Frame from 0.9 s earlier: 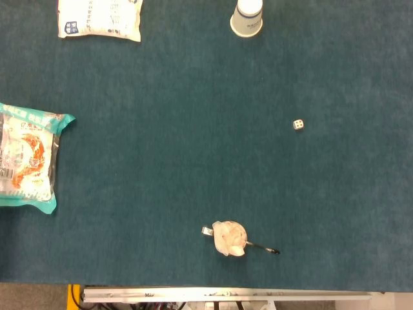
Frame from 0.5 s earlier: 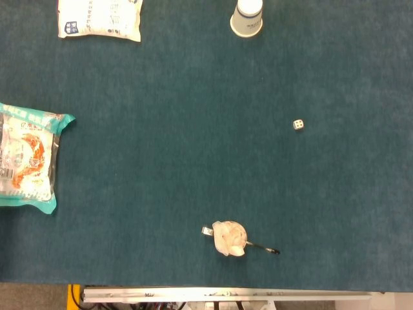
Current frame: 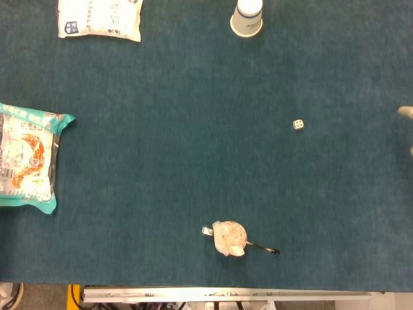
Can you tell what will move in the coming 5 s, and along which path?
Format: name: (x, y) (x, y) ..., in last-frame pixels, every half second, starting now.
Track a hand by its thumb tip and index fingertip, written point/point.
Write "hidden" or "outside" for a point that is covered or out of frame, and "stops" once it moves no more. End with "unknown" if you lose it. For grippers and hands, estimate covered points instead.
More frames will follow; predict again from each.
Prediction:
small white die: (298, 125) (298, 125) (298, 125) (298, 125) (298, 125) hidden hidden hidden hidden (309, 118) (310, 118)
five-fingered robot hand: (412, 150)/(400, 110) (366, 115)/(350, 95) (331, 113)/(313, 97) (313, 124)/(297, 110) (313, 129)/(297, 116) (308, 130)/(295, 119) (302, 130)/(292, 121) (301, 129)/(293, 121) (307, 127)/(299, 119) (321, 123)/(312, 113) (329, 127)/(318, 116)

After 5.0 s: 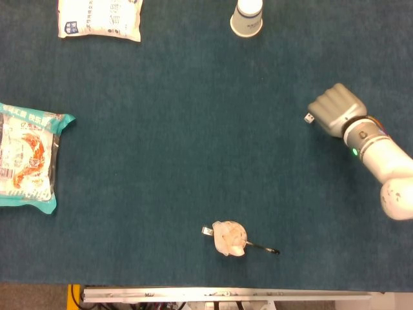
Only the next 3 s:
small white die: (310, 118) (310, 118) (310, 118) (304, 117) (297, 113) stops
five-fingered robot hand: (329, 127)/(318, 116) (332, 127)/(318, 115) (327, 127)/(314, 117) (320, 125)/(308, 116) (316, 123)/(300, 111) (315, 120)/(298, 107) (331, 121)/(311, 105)

